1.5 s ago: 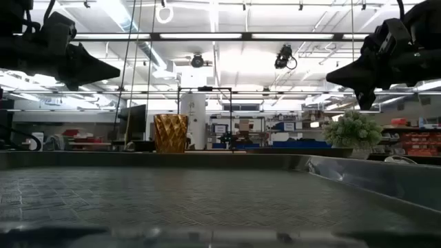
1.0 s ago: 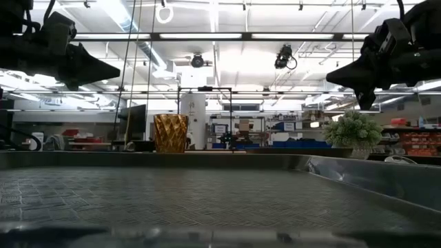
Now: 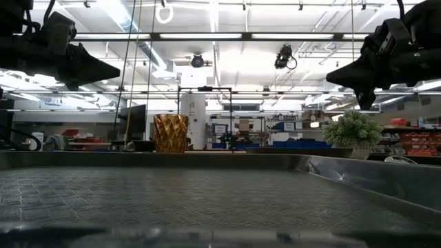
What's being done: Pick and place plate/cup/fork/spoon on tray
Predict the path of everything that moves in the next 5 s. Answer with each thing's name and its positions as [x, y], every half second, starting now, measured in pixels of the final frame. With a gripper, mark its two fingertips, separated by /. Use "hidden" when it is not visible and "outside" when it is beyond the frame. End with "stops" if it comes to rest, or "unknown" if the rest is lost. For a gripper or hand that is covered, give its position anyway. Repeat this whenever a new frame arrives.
right gripper: [327, 80]/[327, 74] [328, 54]/[328, 49] [329, 27]/[330, 23] [296, 33]/[297, 28] [248, 68]/[247, 64] [212, 84]/[210, 80] [189, 96]/[187, 94] [183, 107]/[189, 108] [178, 115]/[187, 116] [180, 118]/[187, 117] [180, 124]/[187, 123]

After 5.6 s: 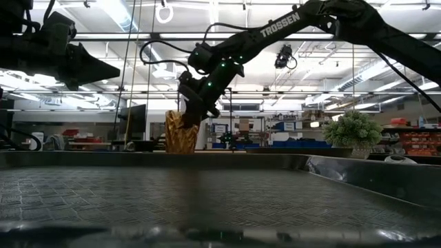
amber faceted cup: [182, 133] [188, 118] [194, 103] [221, 96] [253, 84] [269, 106] [277, 125] stops
right gripper: [182, 128]/[189, 127] [185, 115]/[193, 110] [189, 102]/[197, 94] [212, 94]/[220, 84] [244, 84]/[254, 72] [265, 98]/[274, 85] [276, 106]/[275, 99] [286, 95]/[274, 98] [312, 104]/[305, 106] [336, 142]/[338, 139] [335, 157]/[331, 149]

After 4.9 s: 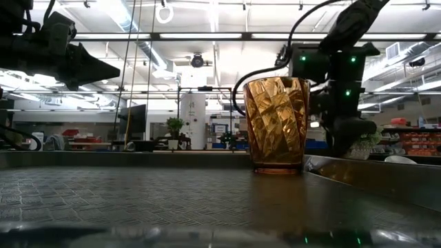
dark round plate: [300, 154] [316, 149] [269, 92] [221, 34] [179, 26] [139, 53] [139, 71] [147, 154] [121, 174] [127, 163] [130, 163]
right gripper: [336, 157]/[331, 150] [331, 154]/[330, 146] [286, 90]/[282, 85] [242, 26]/[233, 24] [201, 5]/[192, 2] [163, 12]/[155, 6] [166, 17]/[159, 10] [227, 33]/[211, 25] [148, 148]/[138, 134] [189, 155]/[176, 148] [187, 79]/[172, 65]

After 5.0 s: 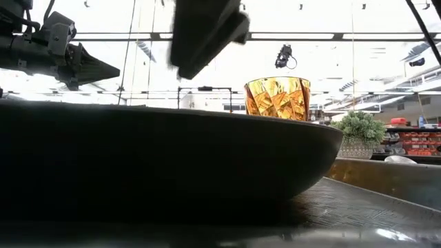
fork with orange-brown handle: hidden hidden hidden hidden hidden hidden hidden hidden hidden [377, 109] [344, 23]
silver spoon: [401, 161] [401, 161] [401, 161] [401, 161] [401, 161] [401, 161] [398, 161] [394, 161] [390, 161] stops
left gripper: [120, 70]/[119, 76] [120, 70]/[119, 76] [120, 70]/[119, 76] [120, 70]/[119, 76] [120, 70]/[119, 76] [120, 70]/[119, 76] [120, 70]/[119, 76] [120, 70]/[119, 76] [120, 70]/[119, 76] [114, 63]/[115, 69] [105, 51]/[108, 57]
right gripper: [187, 79]/[172, 65] [285, 76]/[273, 68] [382, 74]/[373, 71] [378, 114]/[367, 111] [373, 153]/[360, 151] [369, 173]/[354, 169] [378, 175]/[363, 171] [394, 174]/[384, 172] [406, 170]/[399, 168] [362, 111]/[356, 107] [291, 25]/[285, 21]

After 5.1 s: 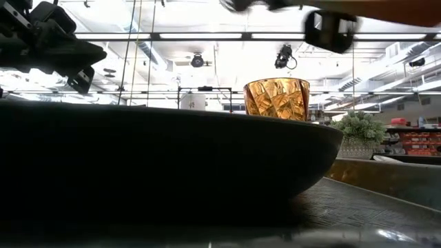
dark round plate: [130, 163] [130, 163] [130, 163] [130, 163] [130, 163] [130, 163] [130, 163] [130, 163] [130, 163] [123, 163] [105, 163]
fork with orange-brown handle: [338, 6] [227, 10] [163, 1] [151, 5] [140, 8] [131, 12] [132, 18] [132, 22] [128, 27] [98, 50] [44, 62]
left gripper: [103, 49]/[106, 55] [93, 26]/[104, 39] [92, 32]/[106, 48] [108, 21]/[123, 41] [124, 10]/[139, 35] [138, 2]/[152, 28] [140, 7]/[149, 23] [141, 10]/[147, 21] [139, 10]/[145, 21] [127, 20]/[131, 29] [90, 46]/[93, 54]

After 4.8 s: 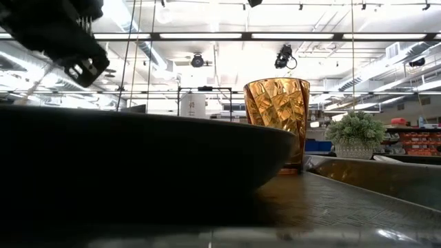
amber faceted cup: [277, 125] [277, 125] [277, 125] [268, 126] [260, 126] stops
dark round plate: [105, 163] [105, 163] [105, 163] [96, 162] [86, 161] [93, 161] [110, 160] [135, 159] [157, 158] stops
fork with orange-brown handle: [50, 68] [36, 54] hidden hidden hidden hidden hidden hidden hidden hidden hidden
grey textured tray: [210, 196] [210, 196] [210, 196] [203, 196] [196, 195] stops
left gripper: [105, 52]/[108, 62] [68, 36]/[70, 43] [31, 114]/[34, 118] [24, 131]/[28, 135] [17, 148]/[22, 151] [21, 156]/[26, 158] [32, 158]/[38, 160] [44, 159]/[50, 160] [45, 160]/[54, 161] [28, 161]/[47, 162] [13, 159]/[40, 159]

